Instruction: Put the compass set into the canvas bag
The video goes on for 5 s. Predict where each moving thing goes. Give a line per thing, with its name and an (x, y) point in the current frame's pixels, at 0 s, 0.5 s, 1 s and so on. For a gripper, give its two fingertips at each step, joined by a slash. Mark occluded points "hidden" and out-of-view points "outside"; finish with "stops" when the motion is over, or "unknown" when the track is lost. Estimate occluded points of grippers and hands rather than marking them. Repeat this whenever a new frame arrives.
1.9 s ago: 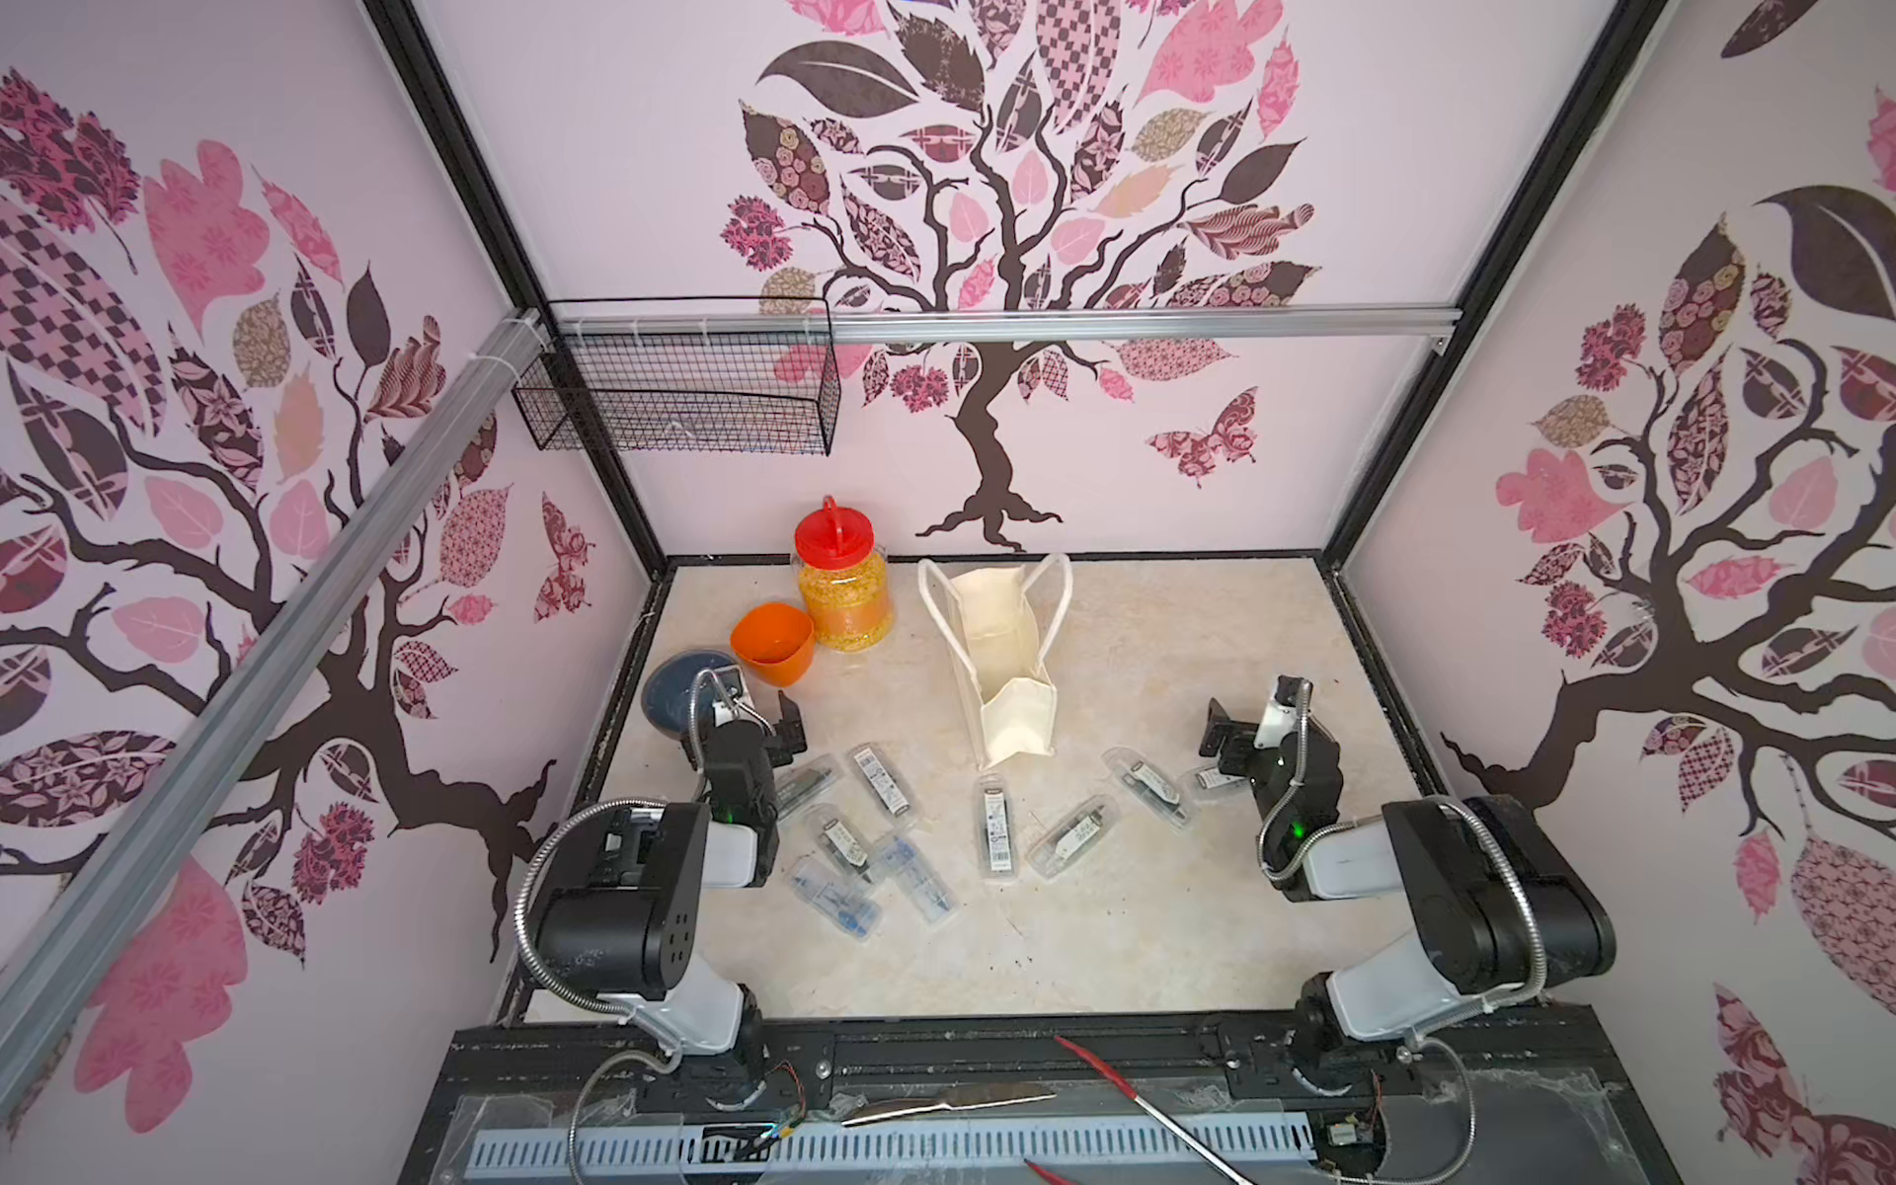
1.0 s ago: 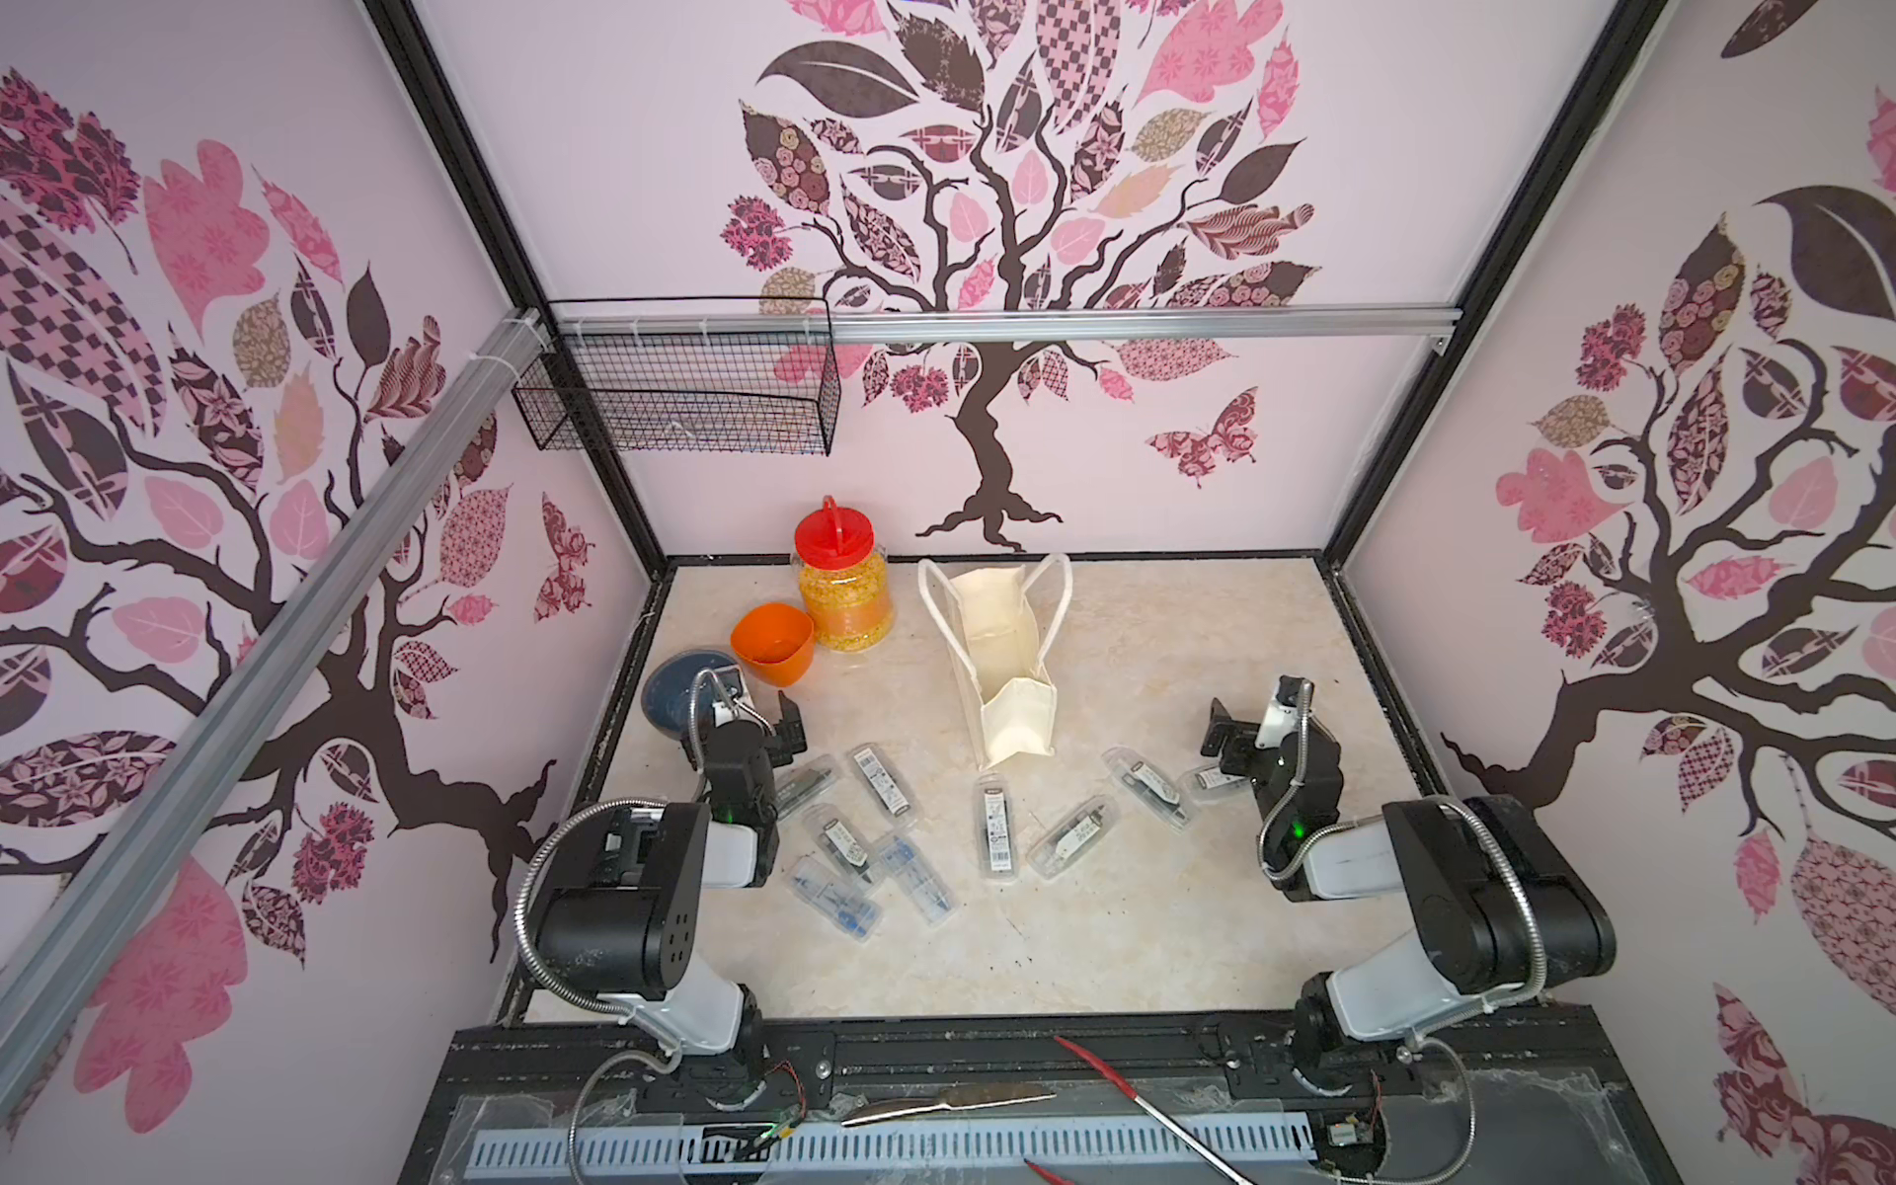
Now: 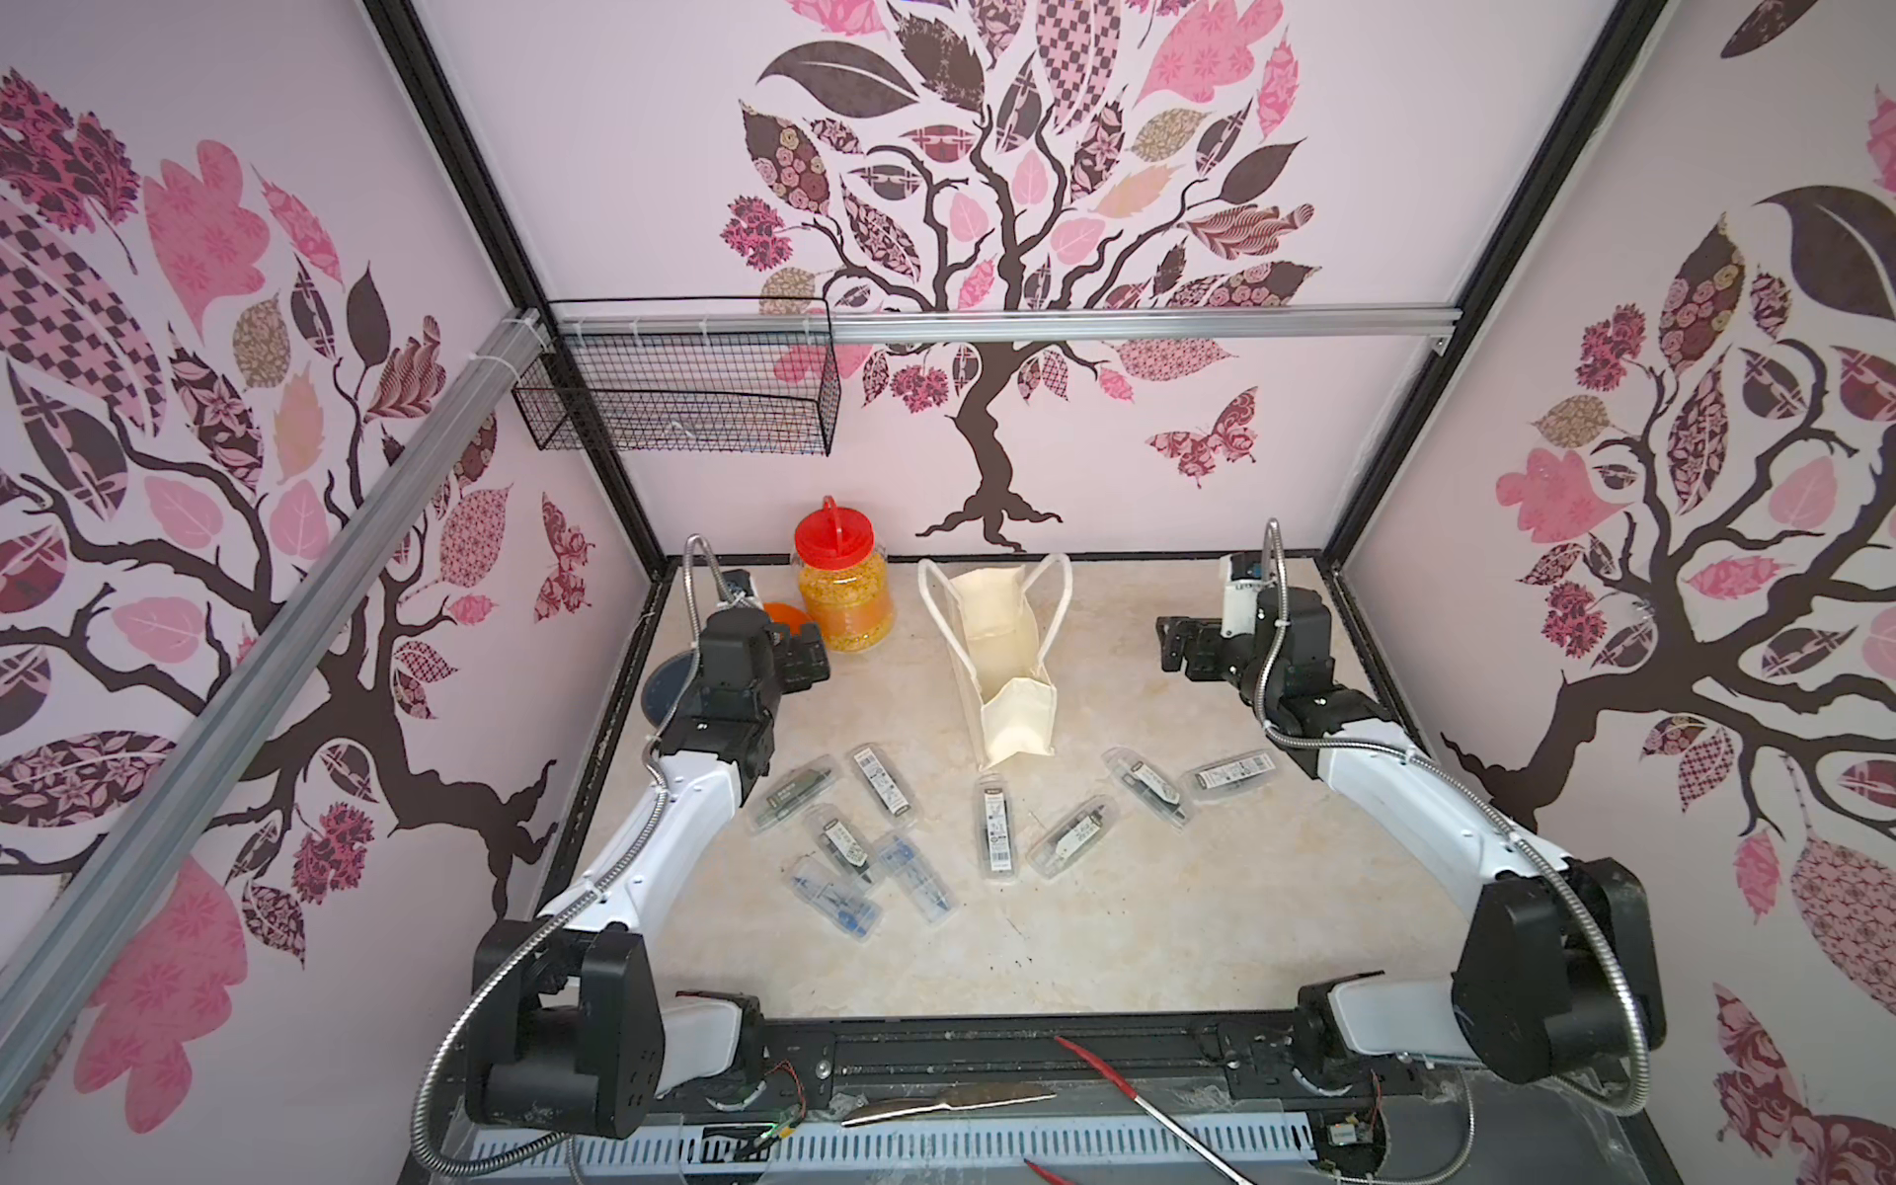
clear compass case with blue insert: (1149, 785) (1149, 785) (1149, 785) (1149, 785) (1152, 785) (1149, 783) (1150, 784) (1157, 785) (1158, 769) (1158, 743) (1137, 627)
robot's left gripper: (738, 641)/(812, 627) (790, 700)/(858, 679) (796, 709)/(863, 687) stops
robot's right gripper: (1159, 622)/(1225, 623) (1138, 724)/(1190, 719) (1130, 780)/(1176, 773) (1130, 789)/(1175, 784) (1132, 794)/(1171, 792) (1128, 790)/(1167, 787) (1133, 794)/(1178, 791) (1139, 797)/(1174, 794) (1139, 797)/(1173, 795) (1140, 771)/(1174, 770) (1130, 629)/(1165, 629)

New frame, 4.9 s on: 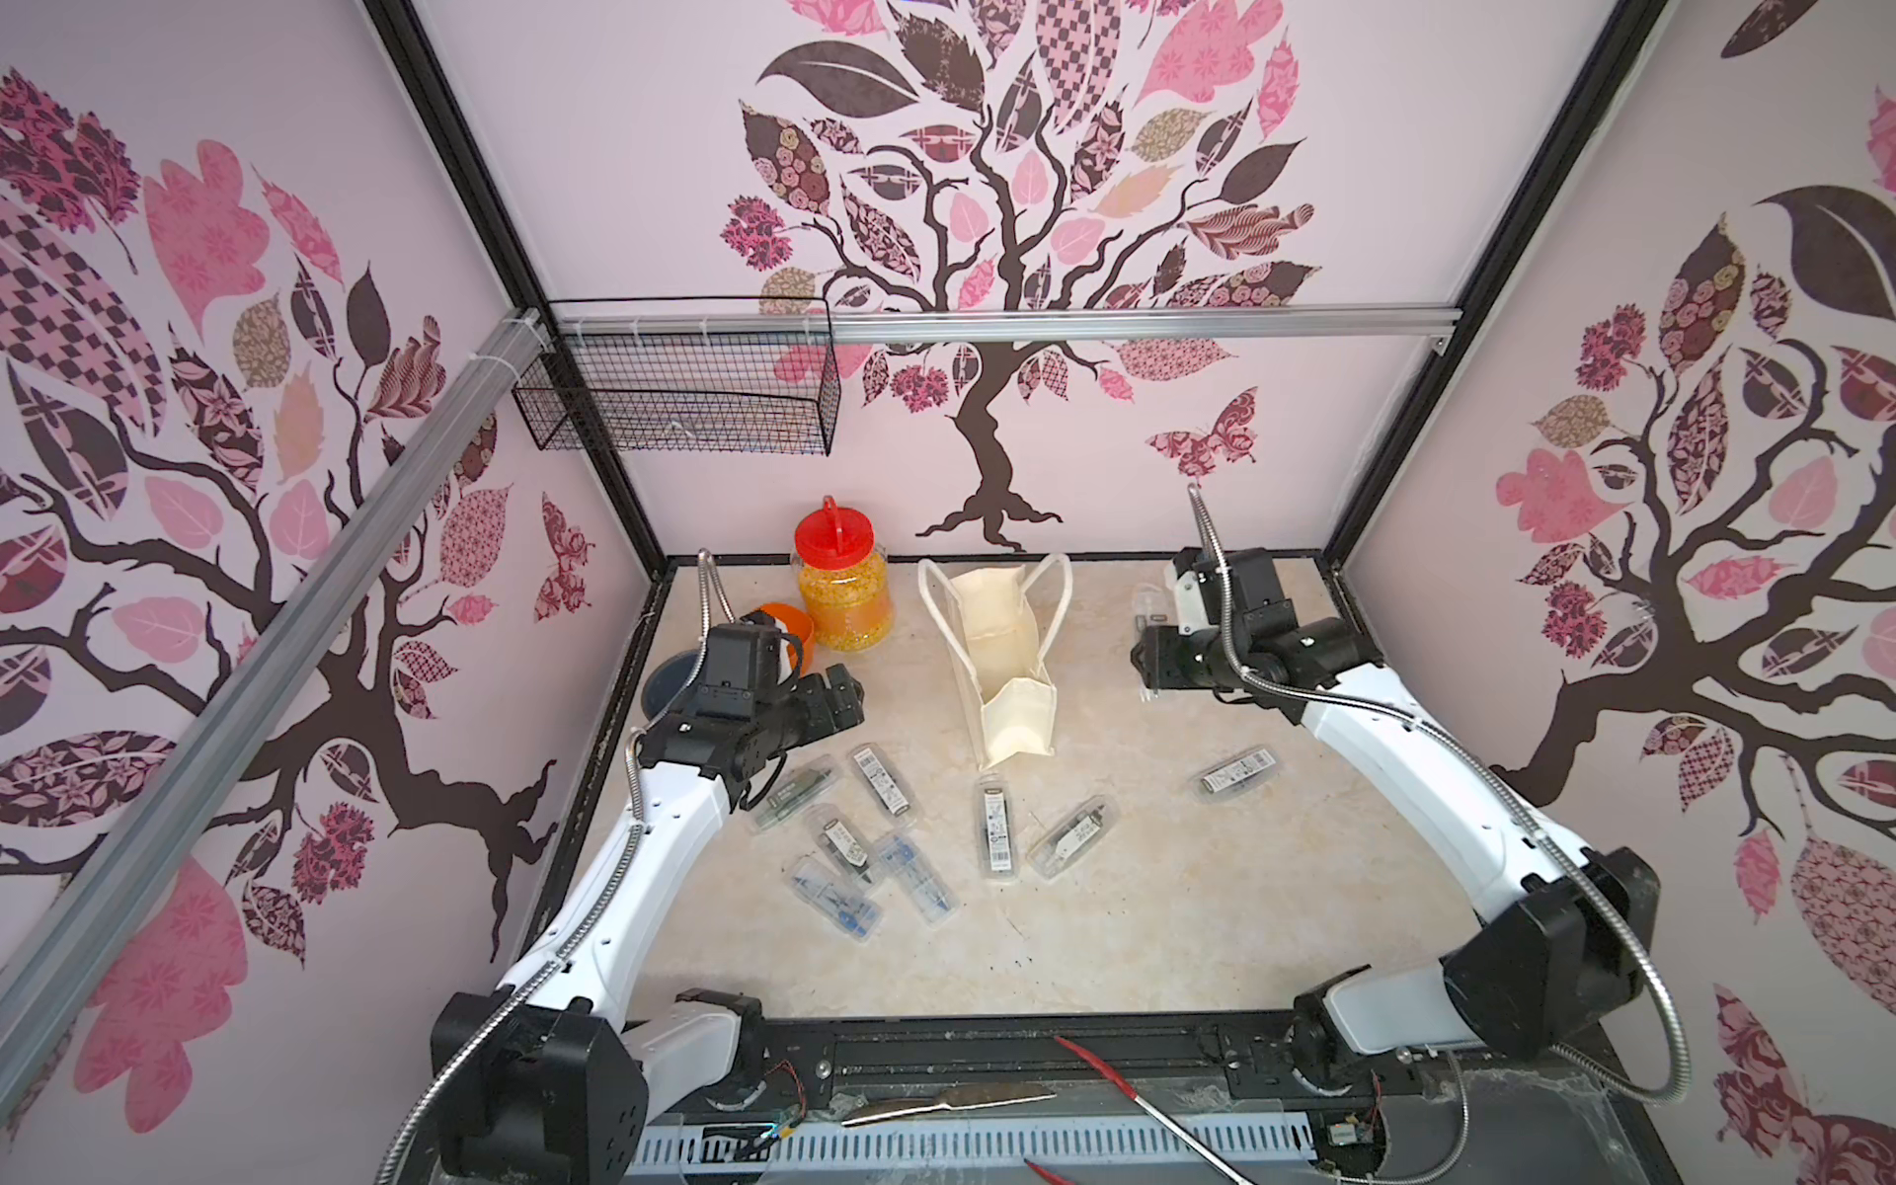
clear compass case with blue insert: (1149, 643) (1087, 563) (998, 604) (997, 621) (995, 631) hidden hidden hidden hidden hidden hidden
robot's left gripper: (795, 716)/(862, 691) (808, 714)/(872, 690) (833, 698)/(892, 675) (826, 706)/(887, 684) stops
robot's right gripper: (1132, 657)/(1168, 657) (1072, 577)/(1104, 573) (988, 624)/(1019, 617) (981, 623)/(1012, 616) (984, 644)/(1015, 637) (986, 672)/(1016, 665) (982, 670)/(1022, 661) (976, 633)/(1021, 624) (1077, 533)/(1133, 533) (1230, 674)/(1285, 701) (1217, 711)/(1267, 745)

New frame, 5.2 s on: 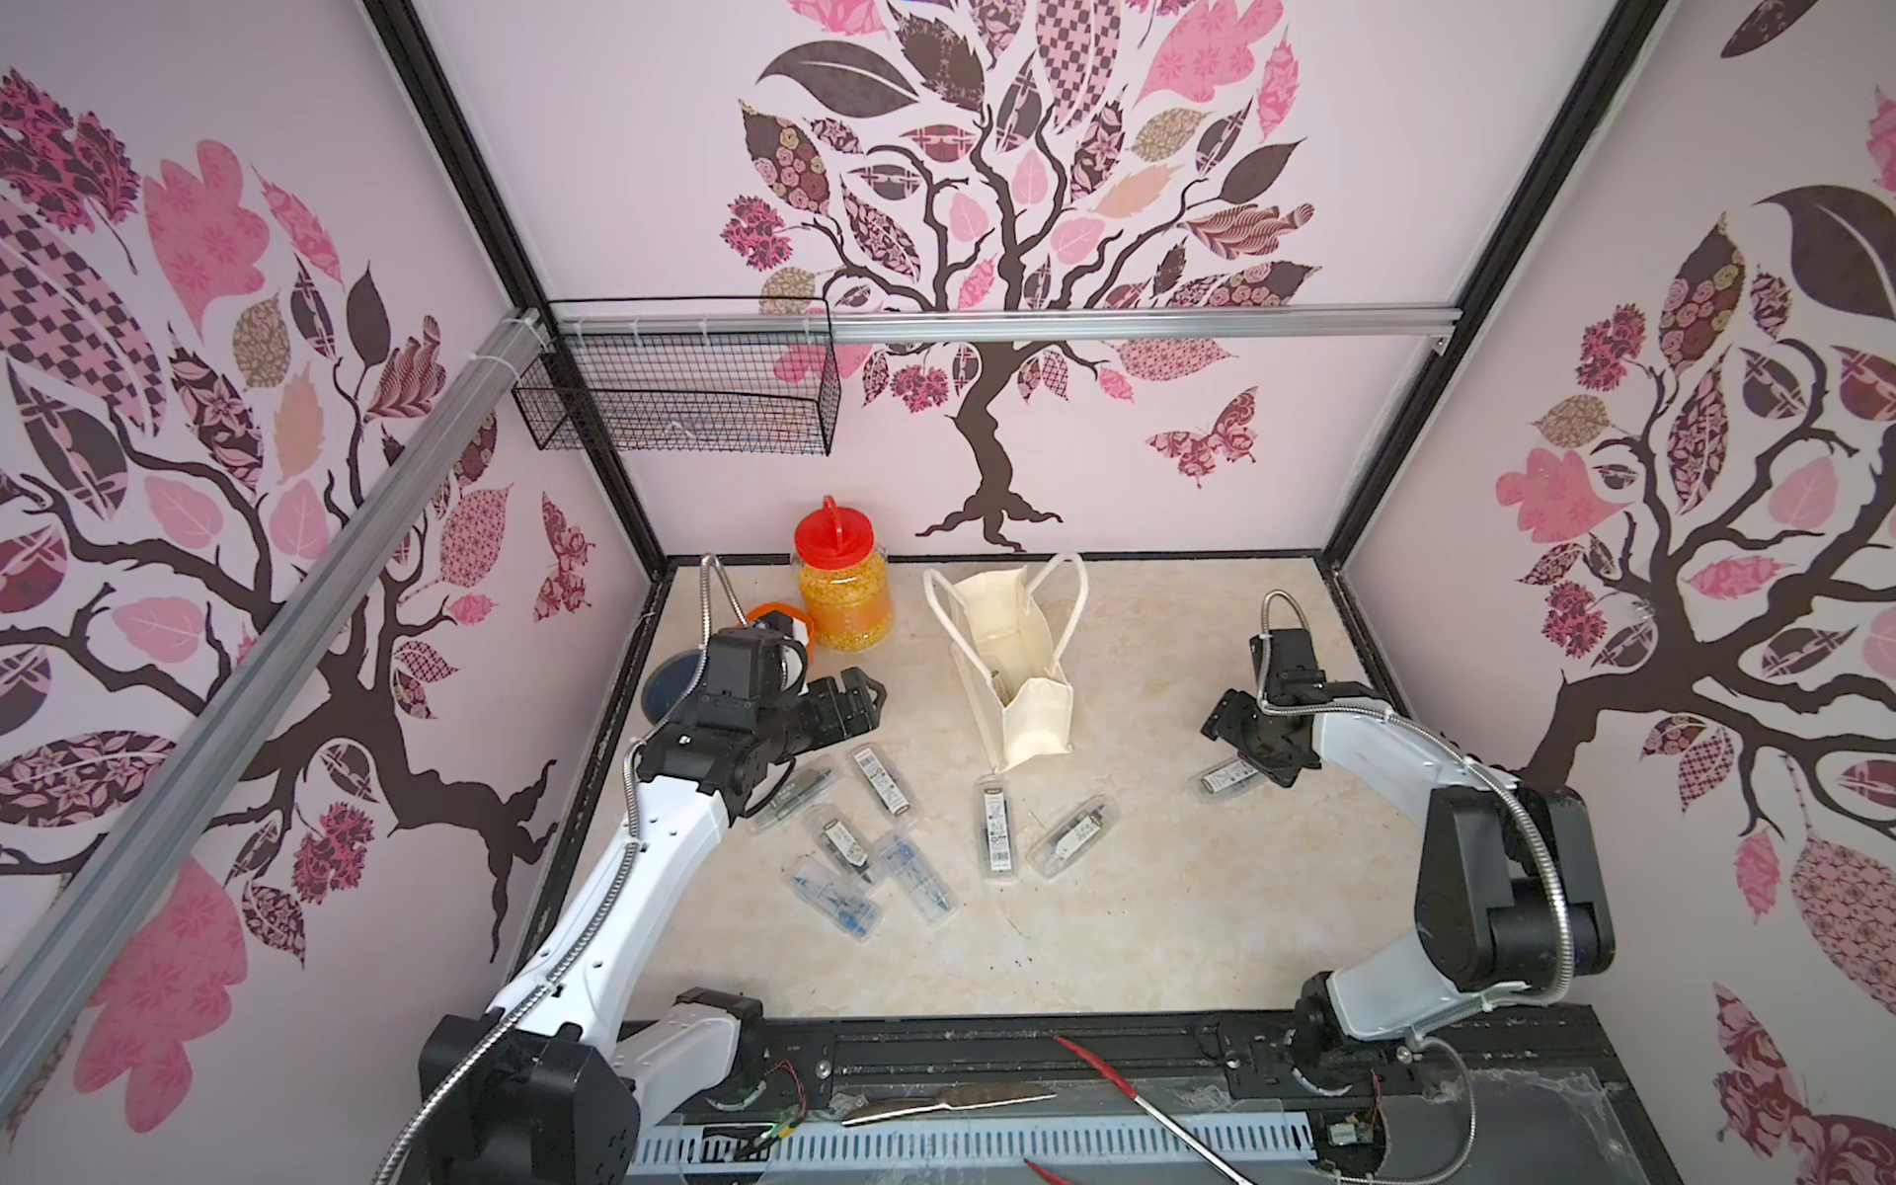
clear compass case with white label: (1235, 773) (1235, 773) (1232, 773) (1227, 770) (1221, 770) (1218, 767) (1215, 772) (1215, 778) (1219, 777) (1227, 731) (1194, 658)
robot's right gripper: (1214, 730)/(1262, 763) (1214, 753)/(1263, 787) (1212, 763)/(1257, 792) (1208, 761)/(1246, 783) (1200, 763)/(1233, 781) (1187, 761)/(1233, 779) (1186, 778)/(1233, 794) (1188, 790)/(1231, 803) (1195, 791)/(1230, 802) (1203, 774)/(1237, 784) (1198, 652)/(1234, 661)

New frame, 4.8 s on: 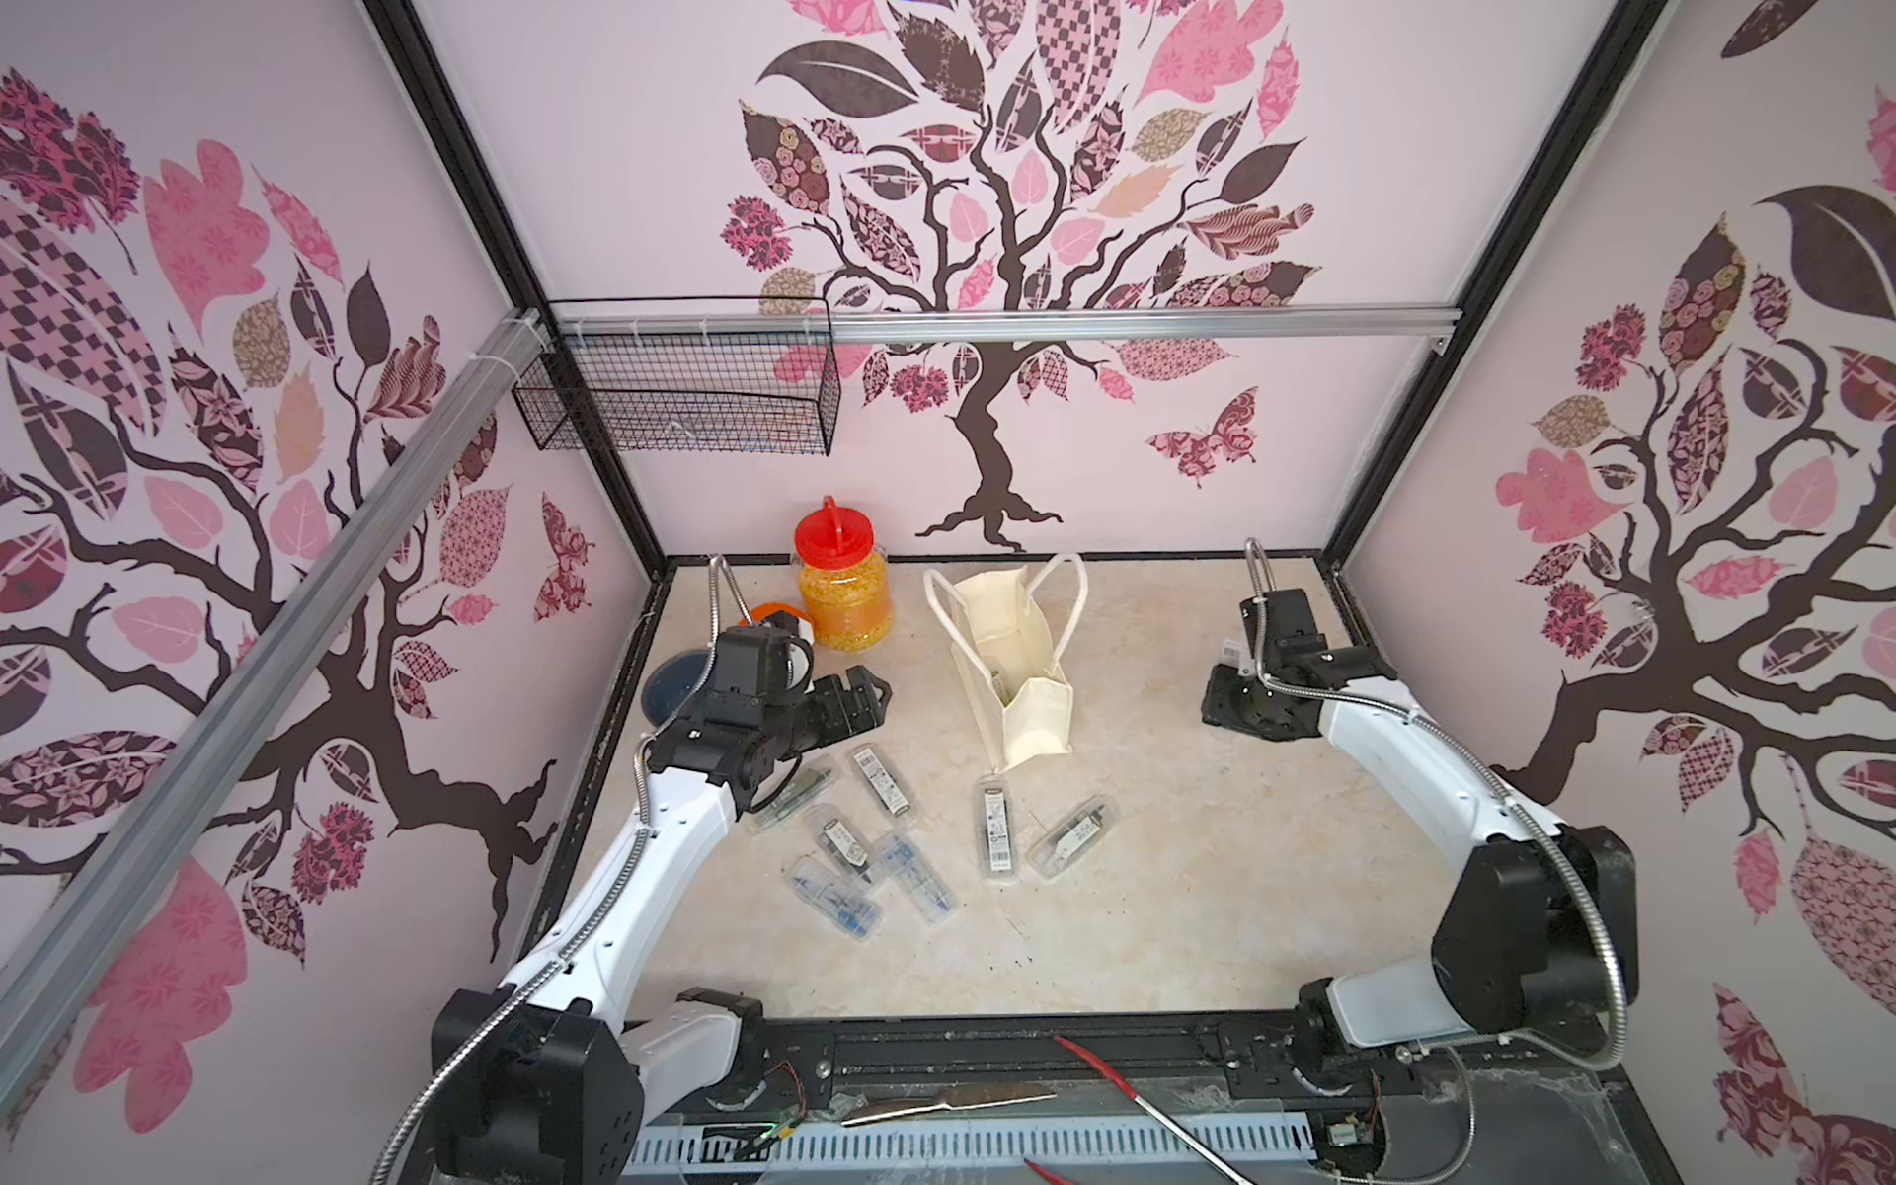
clear compass case with white label: (1232, 684) (1135, 618) (1049, 573) (1011, 599) (1001, 622) (1001, 648) (1000, 662) (999, 676) stops
robot's right gripper: (1205, 706)/(1240, 716) (1146, 591)/(1181, 594) (1032, 611)/(1066, 607) (999, 630)/(1033, 622) (996, 660)/(1029, 650) (995, 687)/(1029, 676) (983, 682)/(1031, 668) (1007, 599)/(1067, 587) (1184, 610)/(1248, 621) (1126, 747)/(1185, 750) (1096, 799)/(1154, 806)

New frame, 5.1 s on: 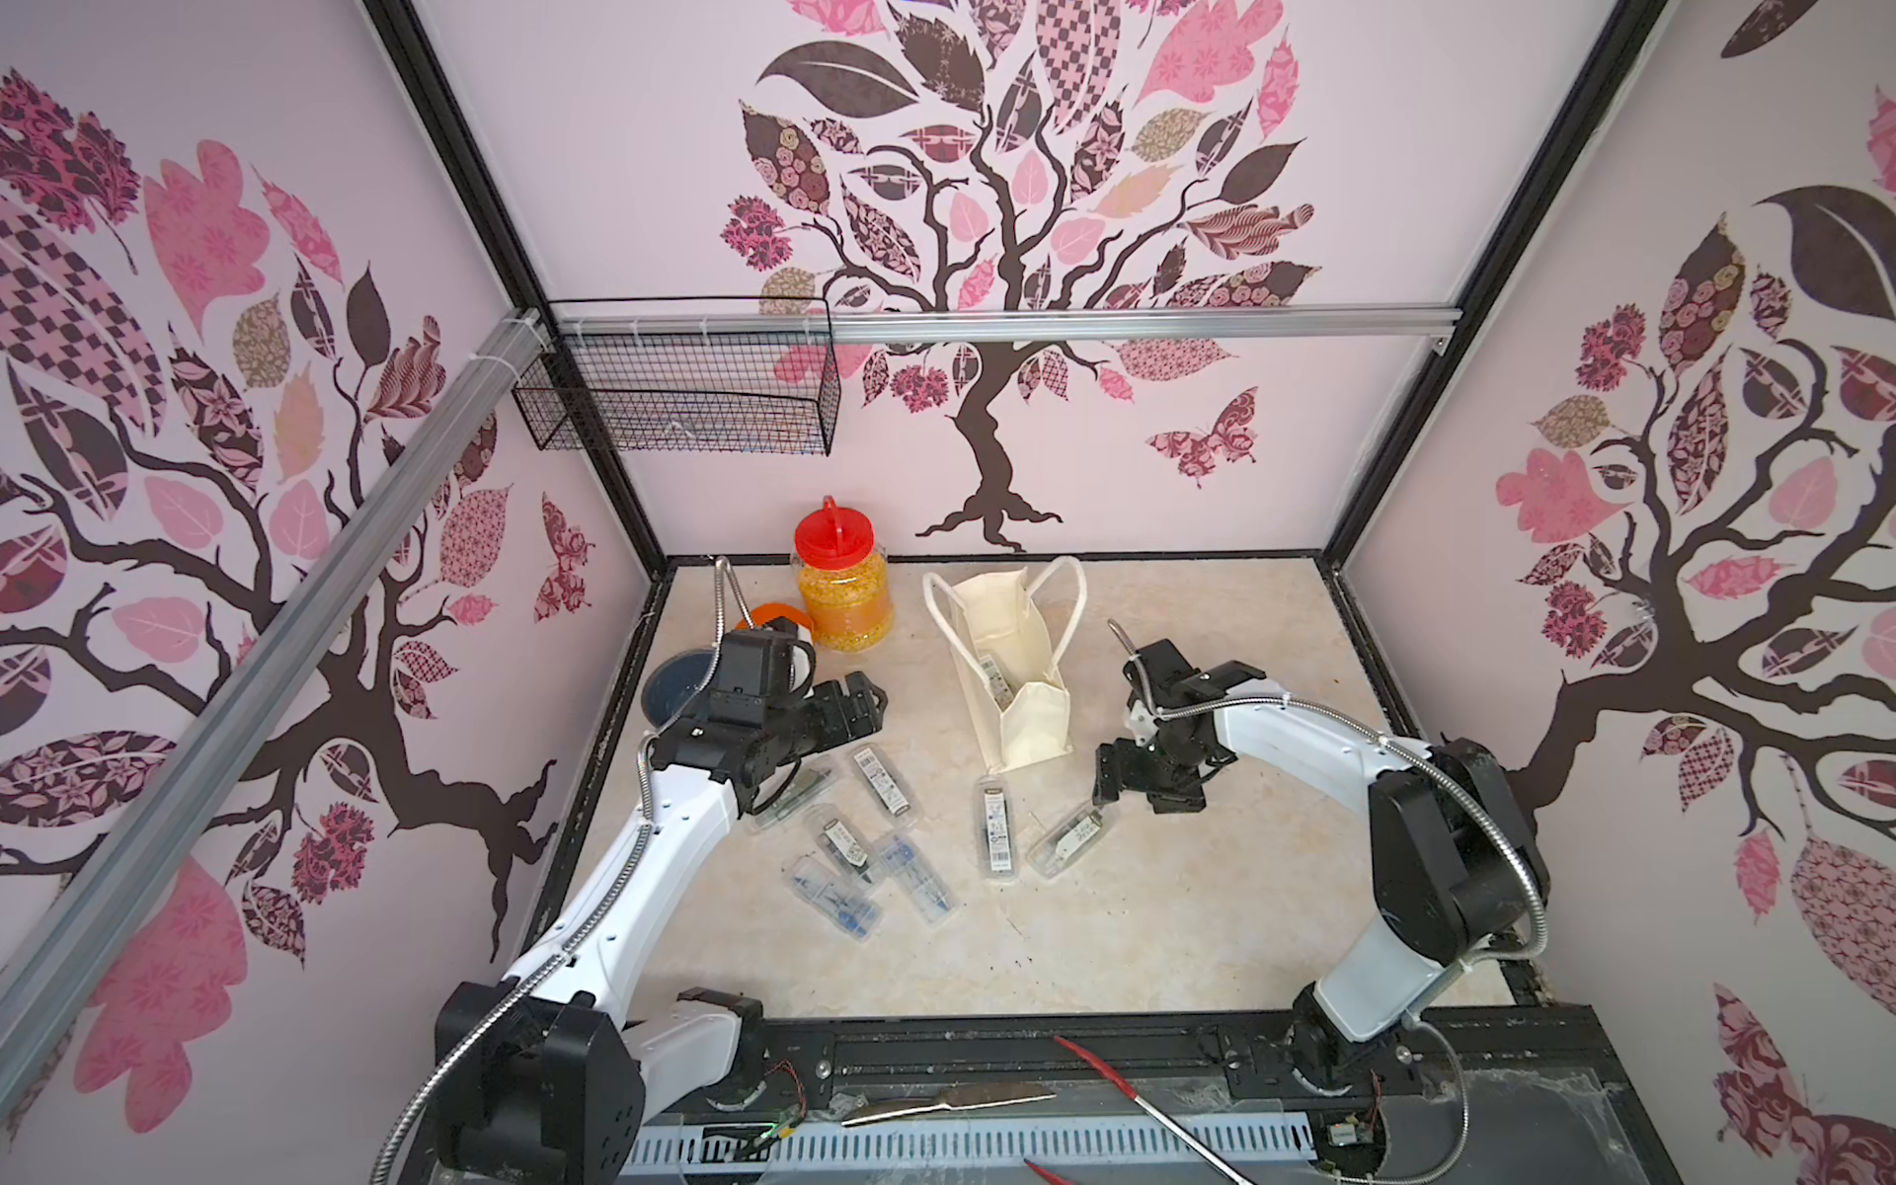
robot's right gripper: (1093, 802)/(1152, 811) (1072, 820)/(1132, 830) (1066, 819)/(1126, 832) (1065, 816)/(1121, 829) stops

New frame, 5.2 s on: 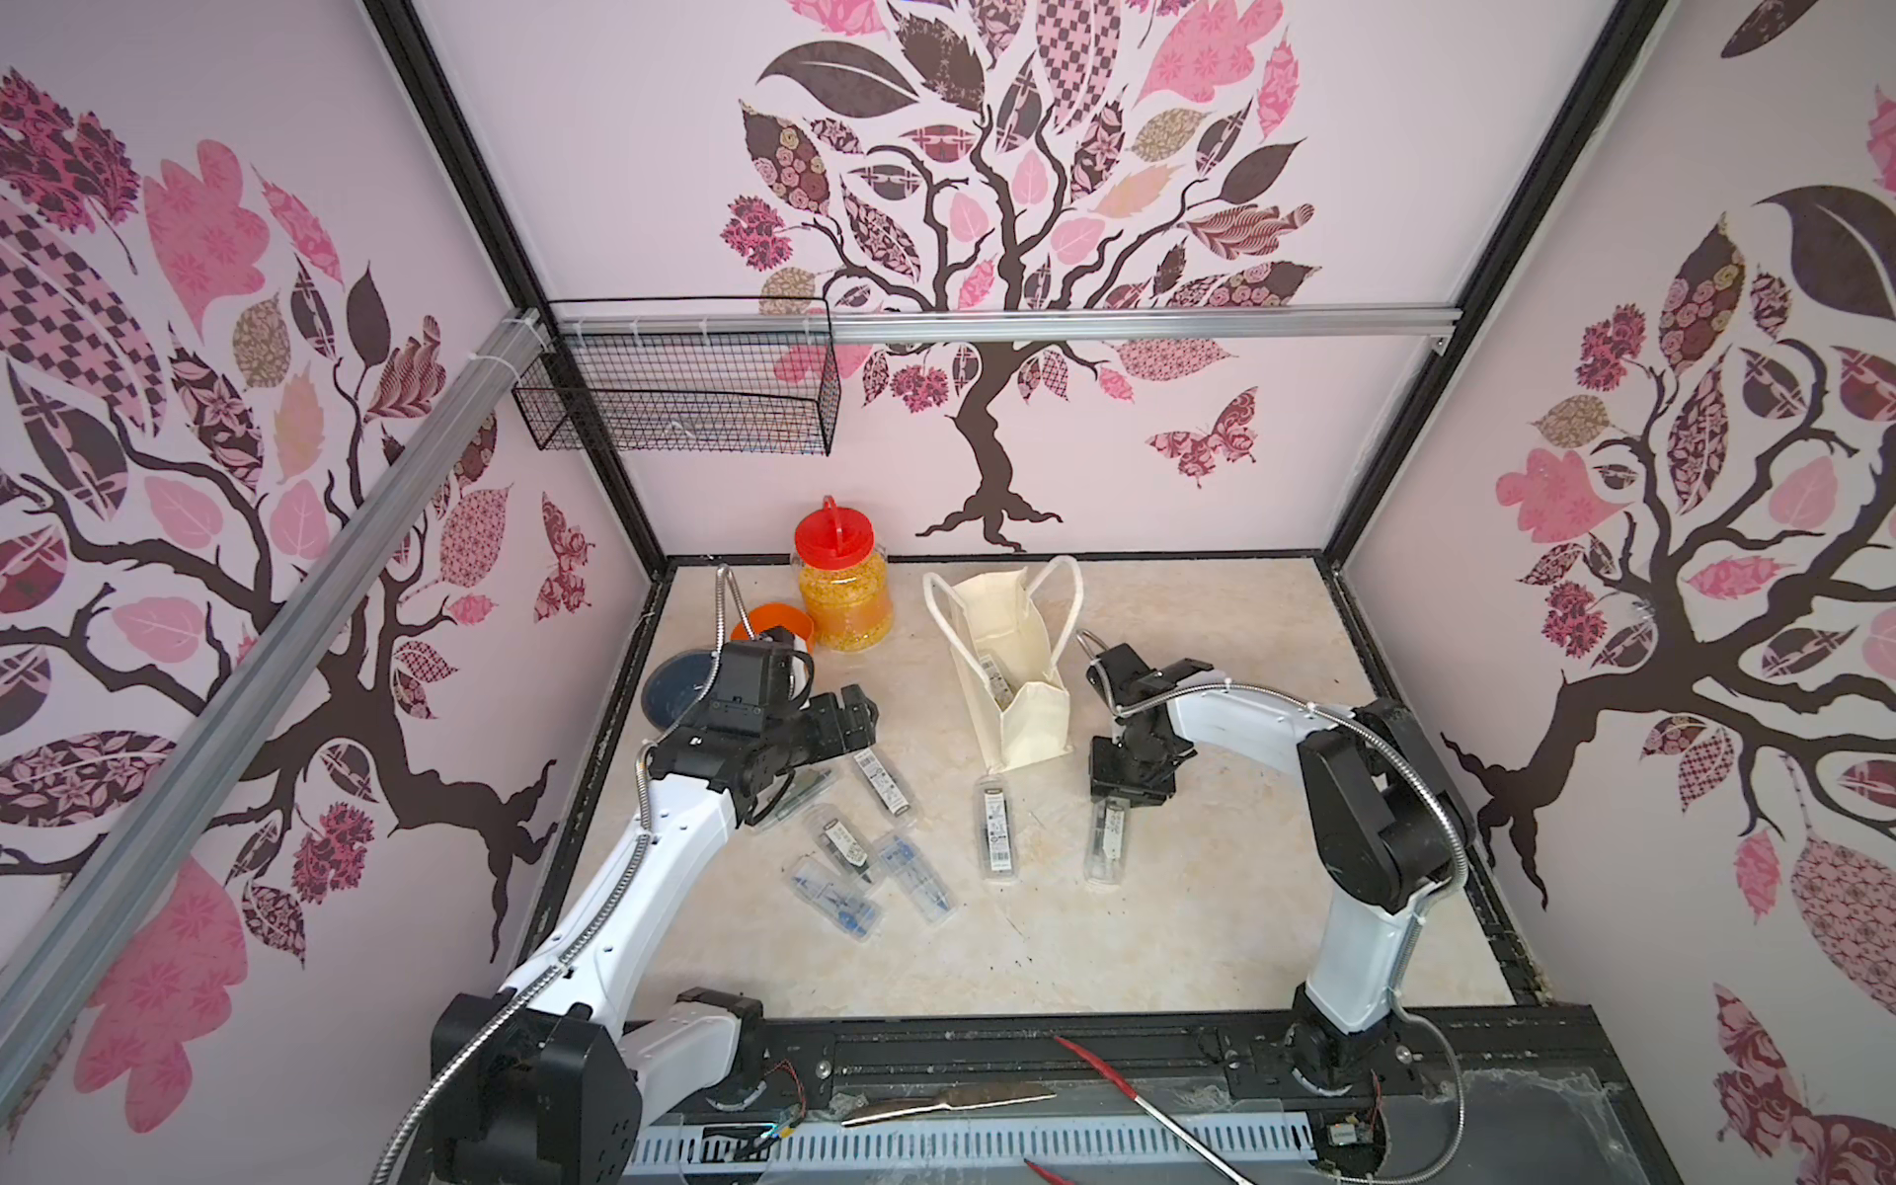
clear compass case with greenish insert: (1108, 835) (1132, 773) (1135, 771) (1135, 773) (1137, 764) (1140, 752) (1143, 732) (1134, 608) (1046, 584) (1010, 630) (1004, 655)
robot's right gripper: (1096, 797)/(1130, 803) (1114, 741)/(1147, 743) (1110, 762)/(1168, 767) (1111, 776)/(1159, 779) (1117, 772)/(1155, 775) (1121, 771)/(1157, 774) (1129, 735)/(1166, 737) (1131, 592)/(1169, 594) (1018, 582)/(1054, 575) (989, 632)/(1023, 622) (988, 662)/(1020, 651)

